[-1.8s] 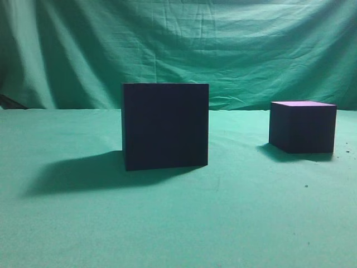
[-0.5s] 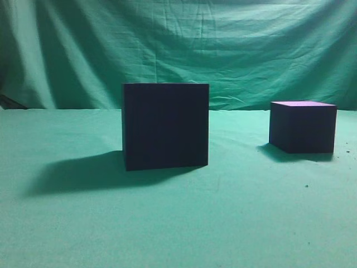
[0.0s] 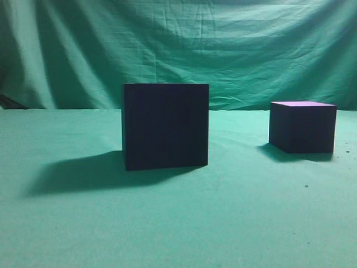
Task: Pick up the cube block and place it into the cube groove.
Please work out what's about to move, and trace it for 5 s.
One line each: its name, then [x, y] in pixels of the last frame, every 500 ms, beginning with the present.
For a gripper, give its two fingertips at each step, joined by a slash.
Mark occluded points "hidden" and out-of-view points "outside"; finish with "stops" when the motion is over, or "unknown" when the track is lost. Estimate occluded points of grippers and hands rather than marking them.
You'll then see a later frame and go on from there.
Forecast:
small purple cube: [302, 127] [302, 127] [302, 127] [302, 127] [302, 126] [272, 68] [184, 33] [157, 44] [167, 59] [171, 62] [170, 61]
black robot gripper: outside outside outside [272, 108]/[326, 106] [278, 115]/[322, 112] [250, 64]/[294, 62] [154, 23]/[212, 23] [124, 32]/[185, 33] [135, 47]/[193, 47] [139, 50]/[196, 50] [138, 50]/[195, 50]

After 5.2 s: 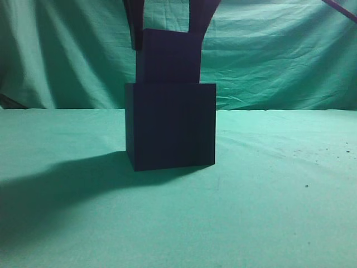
black robot gripper: [137, 49]/[194, 50] [138, 53]/[195, 53] [137, 70]/[196, 69] [138, 17]/[193, 21] outside outside outside outside outside outside outside

